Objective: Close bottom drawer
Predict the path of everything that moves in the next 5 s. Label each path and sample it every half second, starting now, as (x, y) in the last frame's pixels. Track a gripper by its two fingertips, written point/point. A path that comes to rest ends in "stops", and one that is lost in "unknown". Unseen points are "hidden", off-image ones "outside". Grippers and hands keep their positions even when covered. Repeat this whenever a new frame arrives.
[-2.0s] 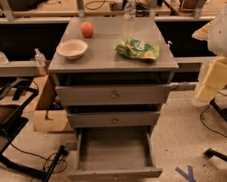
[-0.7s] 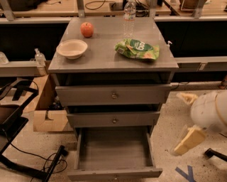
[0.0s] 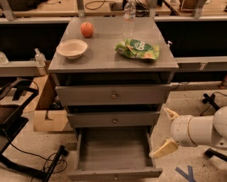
robot gripper with yellow fingers: (164, 109)/(150, 156) (154, 125)/(142, 159) (143, 140)/(134, 163) (134, 155)/(128, 167) (128, 169)/(127, 171) (127, 169)/(126, 172) (125, 172)/(124, 174) (123, 175)/(122, 177) (123, 179)/(122, 181) (121, 181)/(121, 181) (122, 181)/(121, 181)

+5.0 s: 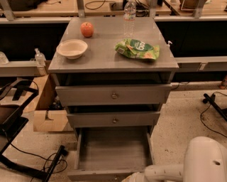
gray wooden drawer with knob: (115, 154) (115, 152) (115, 151) (115, 150) stops
robot gripper with yellow fingers: (122, 181)/(121, 181) (122, 176)/(121, 178) (121, 173)/(121, 175) (121, 171)/(120, 174) (121, 171)/(120, 173) (121, 171)/(119, 174) (121, 171)/(118, 177) (123, 168)/(117, 181) (123, 168)/(117, 181) (123, 173)/(118, 181) (122, 178)/(119, 181)

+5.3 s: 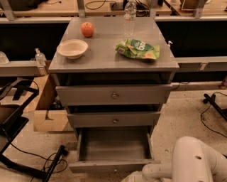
gray wooden drawer with knob: (115, 149) (115, 149) (115, 147) (115, 145) (115, 144) (114, 142) (114, 141) (114, 140) (114, 138) stops
robot gripper with yellow fingers: (122, 181)/(120, 181) (122, 181)/(121, 181) (123, 175)/(123, 176) (125, 167)/(124, 169) (125, 165)/(124, 167) (125, 162)/(124, 163) (124, 160)/(123, 162) (124, 158)/(123, 160) (124, 156)/(123, 158) (124, 155)/(123, 157) (124, 154)/(122, 158)

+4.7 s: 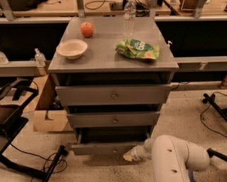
robot gripper with yellow fingers: (124, 155)/(123, 157) (124, 154)/(121, 159) (125, 153)/(120, 162) (126, 153)/(119, 164) (126, 153)/(119, 166) (125, 154)/(120, 161) (123, 158)/(122, 160) (123, 162)/(123, 163) (124, 160)/(123, 162) (126, 155)/(125, 156) (126, 152)/(126, 154)

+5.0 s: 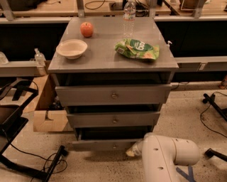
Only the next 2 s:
robot gripper with yellow fingers: (126, 152)/(126, 154) (127, 150)/(126, 152) (127, 148)/(126, 150) (126, 146)/(126, 147) (126, 144)/(126, 145)

